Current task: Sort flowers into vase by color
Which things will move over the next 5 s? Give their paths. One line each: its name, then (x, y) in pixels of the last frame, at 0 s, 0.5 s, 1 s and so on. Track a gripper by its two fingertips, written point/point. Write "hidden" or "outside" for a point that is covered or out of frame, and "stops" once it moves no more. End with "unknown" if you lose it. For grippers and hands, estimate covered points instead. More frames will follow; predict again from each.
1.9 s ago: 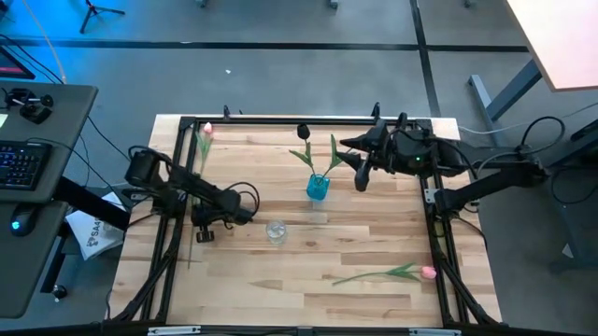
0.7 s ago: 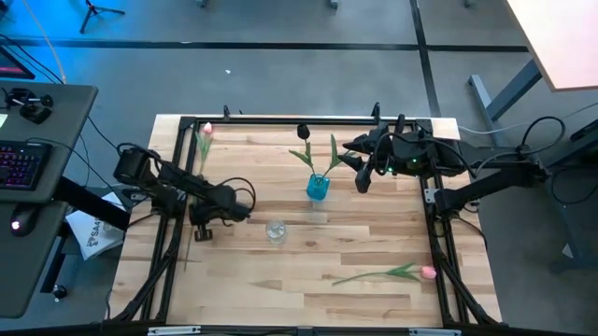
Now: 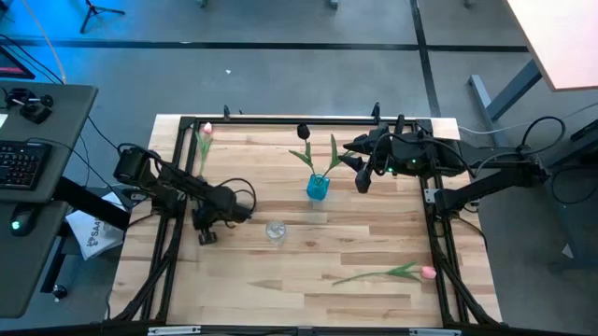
black tulip: (198, 223) (224, 212) (224, 212) (224, 212) (224, 212) (225, 202) (230, 176) (260, 162) (295, 169) (300, 170) (302, 172)
clear glass vase: (276, 232) (276, 232) (276, 232) (276, 232) (276, 232) (279, 231) (289, 224) (295, 217) stops
robot's left gripper: (195, 225)/(195, 225) (223, 219)/(223, 219) (216, 205)/(216, 207) (220, 198)/(217, 209) (224, 201)/(221, 211) (226, 204)/(225, 206) (233, 164)/(233, 164) (270, 165)/(270, 165) (299, 169)/(299, 169) (300, 169)/(300, 169) (304, 173)/(304, 173)
robot's right gripper: (338, 157)/(343, 147) (338, 157)/(343, 147) (340, 158)/(344, 149) (331, 165)/(336, 156) (334, 158)/(339, 149) (340, 153)/(345, 144) (362, 139)/(366, 130) (356, 143)/(357, 132) (321, 162)/(325, 148) (308, 162)/(310, 154) (306, 163)/(308, 154)

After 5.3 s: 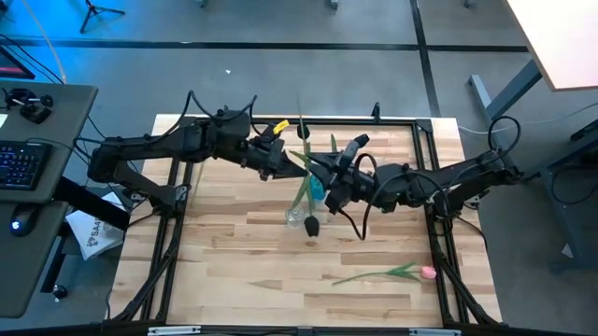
black tulip: (306, 173) (305, 176) (303, 186) (304, 186) (312, 175) (379, 157) (360, 163) (335, 167) (329, 163) stops
robot's left gripper: (306, 173)/(306, 173) (305, 177)/(305, 177) (303, 183)/(303, 183) (303, 182)/(303, 182) (280, 160)/(282, 161) (249, 132)/(253, 136) (270, 164)/(272, 167) (260, 155)/(261, 159) (242, 139)/(244, 143) (243, 142)/(245, 146) (244, 144)/(245, 148)
robot's right gripper: (306, 164)/(308, 155) (304, 170)/(305, 163) (299, 177)/(299, 171) (299, 170)/(299, 170) (309, 153)/(309, 153) (372, 140)/(372, 140) (341, 206)/(341, 206) (326, 166)/(326, 166) (324, 165)/(324, 165) (322, 165)/(324, 159) (343, 176)/(349, 158)

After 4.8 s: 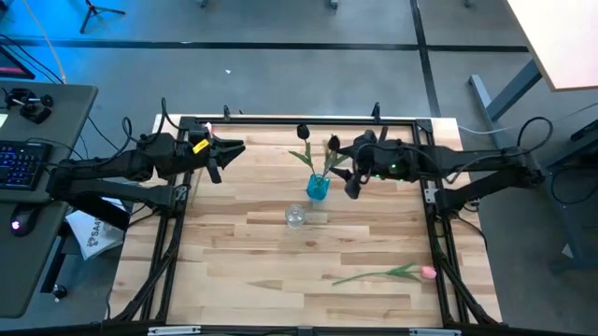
pink tulip: (389, 274) (389, 274) (389, 274) (389, 274) (389, 274) (359, 235) (330, 195) (300, 171) (292, 166) stops
robot's left gripper: (243, 142)/(245, 147) (246, 148)/(248, 152) (256, 154)/(259, 158) (258, 156)/(260, 160) (260, 154)/(262, 157) (248, 132)/(247, 137) (257, 138)/(258, 148) (280, 145)/(282, 168) (284, 149)/(285, 173) (285, 158)/(285, 159) (290, 160)/(291, 169)
robot's right gripper: (329, 168)/(335, 152) (359, 212)/(364, 197) (375, 277)/(378, 264) (380, 283)/(379, 265) (383, 275)/(383, 267) (372, 249)/(372, 248) (325, 190)/(325, 190) (295, 170)/(295, 170) (288, 163)/(288, 163) stops

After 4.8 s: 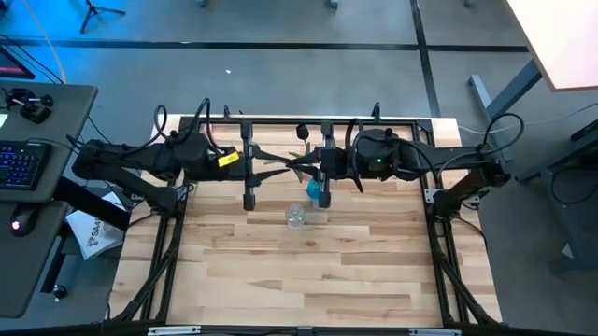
pink tulip: (292, 165) (291, 167) (263, 136) (270, 131) (283, 140) (283, 137) (291, 118) (295, 126) (292, 156) (290, 178) (292, 185)
robot's left gripper: (290, 161)/(290, 168) (290, 160)/(290, 161) (261, 129)/(261, 129) (280, 143)/(280, 143) (287, 150)/(287, 150) (287, 150)/(287, 150) (282, 142)/(282, 145) (243, 137)/(249, 148) (247, 161)/(250, 170) (248, 161)/(251, 169) (246, 158)/(250, 166)
robot's right gripper: (287, 163)/(287, 163) (287, 163)/(287, 163) (301, 136)/(308, 119) (285, 126)/(290, 123) (279, 132)/(283, 131) (281, 131)/(282, 131) (285, 123)/(285, 123) (302, 131)/(302, 130) (286, 185)/(286, 185) (288, 178)/(288, 178) (289, 183)/(290, 183)

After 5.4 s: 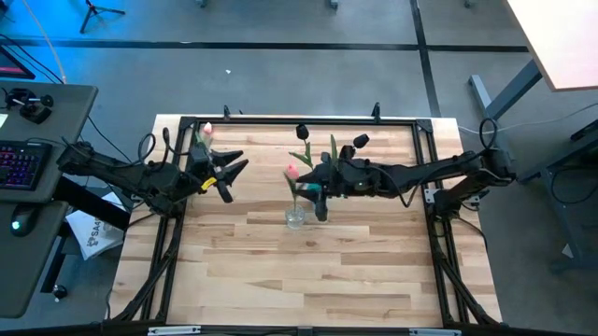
pink tulip: (293, 191) (300, 181) (291, 176) stops
pink tulip: (202, 158) (202, 158) (202, 158) (202, 158) (202, 158) (202, 158) (202, 158) (201, 158) (197, 157) (209, 150) (244, 144)
robot's left gripper: (243, 153)/(248, 160) (236, 134)/(242, 140) (219, 112)/(227, 117) (203, 139)/(208, 143) (201, 151)/(206, 154) (201, 153)/(207, 154) (198, 155)/(203, 155) (201, 154)/(206, 153) (205, 157)/(209, 156) (228, 151)/(228, 151) (244, 147)/(244, 147)
robot's right gripper: (292, 190)/(293, 182) (309, 191)/(311, 166) (327, 158)/(335, 131) (325, 166)/(334, 142) (324, 172)/(333, 148) (323, 174)/(333, 150) (323, 173)/(333, 149) (323, 173)/(333, 150) (323, 173)/(333, 149) (323, 172)/(331, 147) (327, 166)/(336, 140)

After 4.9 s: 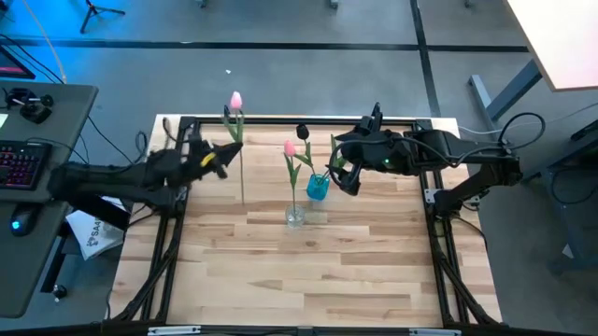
pink tulip: (238, 141) (266, 159) (285, 177) (296, 187) (297, 185) (299, 187) (297, 186) (290, 184) stops
robot's left gripper: (242, 143)/(242, 143) (271, 167)/(271, 167) (299, 183)/(299, 183) (302, 189)/(302, 189) (302, 185)/(302, 185) (305, 191)/(305, 191) (302, 183)/(302, 188) (267, 155)/(271, 170) (243, 134)/(247, 145) (257, 139)/(258, 139) (257, 167)/(257, 167)
robot's right gripper: (326, 165)/(335, 140) (327, 166)/(336, 141) (328, 167)/(337, 142) (329, 166)/(338, 141) (329, 166)/(339, 141) (329, 166)/(338, 141) (329, 166)/(338, 141) (329, 164)/(339, 139) (343, 166)/(352, 144) (383, 172)/(383, 171) (367, 207)/(367, 207)

